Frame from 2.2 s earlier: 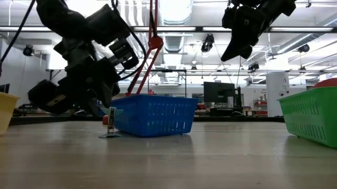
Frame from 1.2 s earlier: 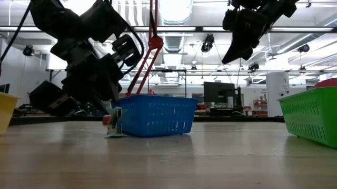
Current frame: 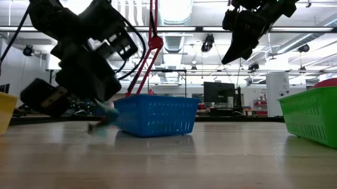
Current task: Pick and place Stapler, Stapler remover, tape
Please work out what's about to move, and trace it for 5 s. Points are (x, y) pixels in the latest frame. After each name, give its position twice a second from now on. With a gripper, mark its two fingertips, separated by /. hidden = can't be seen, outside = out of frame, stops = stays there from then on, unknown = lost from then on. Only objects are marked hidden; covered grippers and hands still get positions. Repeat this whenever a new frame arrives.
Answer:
teal staple remover: (104, 122) (147, 46) (149, 92) hidden hidden hidden hidden hidden hidden hidden hidden
small yellow-green stapler: hidden hidden hidden hidden hidden hidden hidden hidden (107, 125) (101, 108) (77, 63)
robot's left gripper: (105, 86)/(105, 86) (138, 26)/(138, 26) (145, 62)/(148, 59) (134, 55)/(142, 39) (106, 95)/(120, 84) (122, 114)/(144, 101) (114, 125)/(139, 117) (109, 126)/(123, 123) (106, 128)/(117, 125) (107, 112)/(115, 110) (91, 61)/(99, 53)
robot's right gripper: (223, 63)/(223, 63) (220, 61)/(220, 61) (216, 57)/(216, 58) (212, 55)/(212, 55) (212, 56)/(212, 56) (220, 61)/(220, 61) (226, 56)/(226, 56) (226, 55)/(226, 55) (225, 54)/(225, 54) stops

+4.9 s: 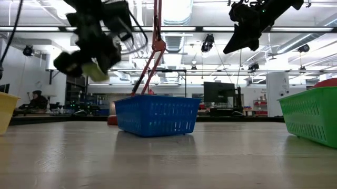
blue plastic basket: (157, 115) (157, 115) (157, 115) (157, 115) (157, 115) (157, 115) (160, 115) (164, 115) (167, 115) (170, 115) (170, 115)
small yellow-green stapler: (95, 72) (4, 26) hidden hidden hidden hidden hidden hidden hidden hidden hidden
robot's left gripper: (98, 76)/(105, 69) outside/(3, 7) outside (7, 48)/(36, 29) (111, 86)/(126, 75) (135, 102)/(146, 93) (134, 106)/(141, 101) (145, 99)/(151, 93) (135, 110)/(141, 105) (144, 101)/(149, 96) (131, 110)/(143, 101)

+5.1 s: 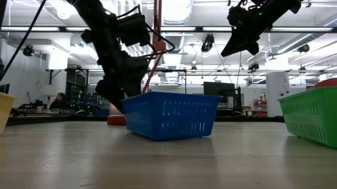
robot's left gripper: (131, 110)/(144, 101) (137, 117)/(145, 110) (141, 122)/(149, 116) (141, 126)/(147, 122) (140, 119)/(145, 116) (98, 90)/(100, 80) (1, 36)/outside outside outside (80, 77)/(67, 58) (142, 79)/(139, 80)
robot's right gripper: (222, 56)/(222, 56) (222, 56)/(222, 56) (222, 57)/(222, 57) (222, 57)/(222, 57) (222, 57)/(222, 57) (222, 57)/(222, 57) (220, 55)/(220, 55) (216, 62)/(216, 62) stops

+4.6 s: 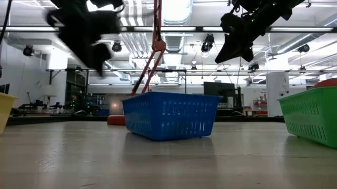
robot's left gripper: (100, 74)/(88, 61) (145, 83)/(142, 84) (165, 104)/(157, 106) (169, 116)/(161, 120) (174, 115)/(170, 117) (170, 117)/(169, 118) (128, 81)/(128, 80) (26, 32)/(22, 26) outside outside outside

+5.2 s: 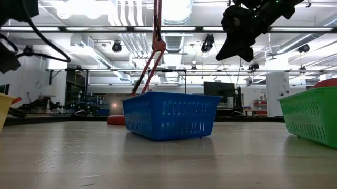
red tape roll: hidden hidden hidden hidden (143, 5) (182, 6) hidden hidden hidden hidden hidden
yellow plastic basket: (4, 111) (4, 111) (3, 110) (1, 103) stops
robot's left gripper: outside outside outside outside (104, 7)/outside (179, 2)/outside outside outside outside outside outside
robot's right gripper: (217, 59)/(217, 59) (217, 59)/(217, 59) (217, 59)/(217, 59) (215, 57)/(215, 57) (199, 12)/(199, 14) outside/(205, 6) outside/(204, 5) outside/(209, 2) outside outside outside

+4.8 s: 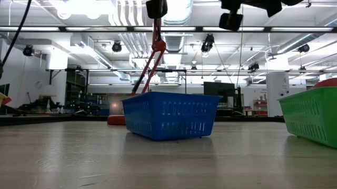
red tape roll: hidden (287, 16) (313, 57) (326, 84) (322, 88) stops
robot's left gripper: outside (167, 16)/outside (152, 29)/(156, 8) (147, 31)/(147, 11) (138, 37)/(138, 36) (109, 31)/(109, 31) (80, 13)/(80, 13) (73, 18)/(73, 18) (69, 25)/(68, 25) (71, 28)/(70, 28) (71, 28)/(70, 28)
robot's right gripper: outside (286, 2)/(289, 15) (321, 41)/(326, 50) (329, 61)/outside (312, 40)/(313, 46) (244, 21)/(244, 21) (244, 4)/(244, 4) (269, 22)/(269, 22) (276, 39)/(276, 39) stops

